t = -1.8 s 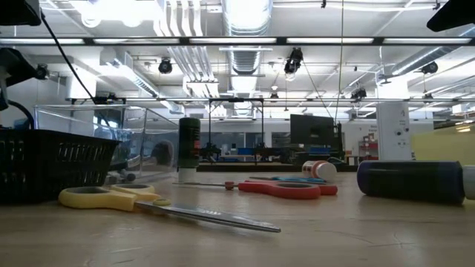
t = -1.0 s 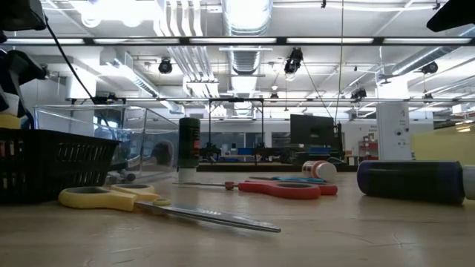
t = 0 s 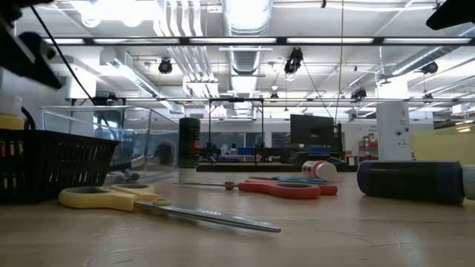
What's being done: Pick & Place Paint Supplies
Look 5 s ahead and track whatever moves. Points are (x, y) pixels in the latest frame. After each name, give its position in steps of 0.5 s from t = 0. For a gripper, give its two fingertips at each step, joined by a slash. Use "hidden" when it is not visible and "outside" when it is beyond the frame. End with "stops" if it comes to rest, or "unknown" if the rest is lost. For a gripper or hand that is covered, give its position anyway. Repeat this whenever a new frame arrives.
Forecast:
dark blue paint bottle with white cap: (420, 182) (420, 182) (420, 182) (420, 182) (420, 182) (419, 183) (417, 183) (416, 183) (390, 147) (348, 87) (306, 27)
robot's left gripper: (62, 86)/(30, 64) outside outside outside outside outside outside outside outside outside outside
robot's right gripper: outside/(432, 25) outside/(430, 25) (426, 35)/(413, 61) (410, 137)/(402, 144) (447, 80)/(417, 92) outside/(422, 127) (437, 156)/(386, 155) (437, 182)/(381, 177) (431, 204)/(374, 197) (419, 204)/(386, 200) (302, 37)/(282, 34)

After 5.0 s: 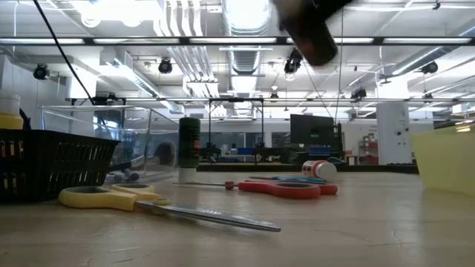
dark blue paint bottle with white cap: (306, 27) (288, 2) (290, 2) (289, 1) (288, 1) (275, 7) (201, 27) (119, 60) (21, 43) hidden hidden
robot's left gripper: outside outside outside outside outside outside outside (135, 35)/(130, 26) outside outside outside
robot's right gripper: (302, 37)/(282, 34) outside outside outside outside outside outside outside outside stops

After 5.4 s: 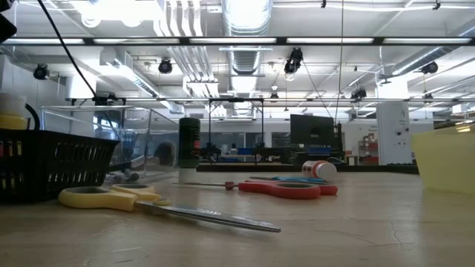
robot's left gripper: outside outside outside (4, 69)/outside outside outside outside stops
robot's right gripper: outside outside outside outside outside (358, 74)/(325, 72) (348, 131)/(310, 116) (343, 164)/(307, 150) (334, 174)/(298, 159) (337, 189)/(302, 179) (332, 184)/(310, 180)

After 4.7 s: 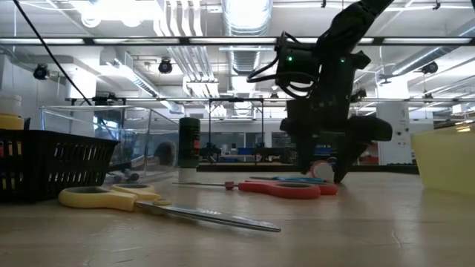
orange paint bottle with white cap: (323, 171) (329, 171) (311, 145) (279, 85) (267, 50) (266, 44) (265, 38) (265, 35) (246, 37) (156, 49) (65, 61)
robot's left gripper: outside outside outside outside outside outside/(245, 8) (252, 2)/(249, 9) (253, 6)/(252, 9) (244, 7)/(242, 9) outside (72, 13)/outside
robot's right gripper: (336, 187)/(304, 179) (330, 184)/(314, 181) (315, 163)/(302, 163) (265, 74)/(255, 82) (259, 29)/(246, 44) (255, 15)/(242, 31) (255, 15)/(242, 31) (255, 15)/(242, 31) outside/(241, 29) outside/(277, 1) outside/(303, 9)

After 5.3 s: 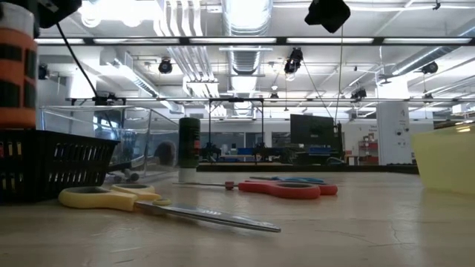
orange paint bottle with white cap: (11, 68) (11, 107) (11, 131) (12, 134) (14, 137) stops
robot's left gripper: (33, 33)/(1, 17) (28, 67)/(0, 58) (29, 95)/(3, 89) (29, 97)/outside (34, 97)/outside (86, 47)/(60, 37) (138, 9)/(128, 3) (152, 11)/(147, 8) stops
robot's right gripper: outside/(307, 20) outside/(306, 22) outside/(306, 22) outside/(306, 22) outside/(305, 23) outside/(289, 27) (249, 60)/(243, 78) (193, 99)/(195, 108) (179, 123)/(184, 127) stops

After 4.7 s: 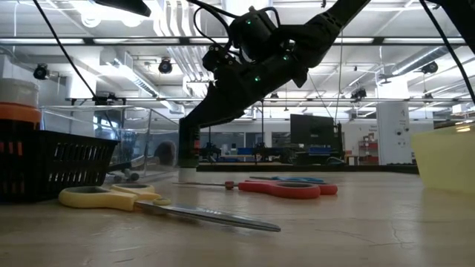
dark green paint bottle with white cap: (189, 150) (188, 150) (199, 101) (219, 33) hidden hidden hidden hidden hidden hidden hidden
robot's left gripper: (152, 12)/(148, 9) (153, 12)/(148, 9) (151, 16)/(146, 14) outside/(165, 9) outside/(193, 13) outside outside outside outside outside outside
robot's right gripper: (181, 124)/(184, 127) (182, 125)/(183, 125) (195, 76)/(196, 81) (233, 10)/(233, 21) outside outside outside outside outside stops

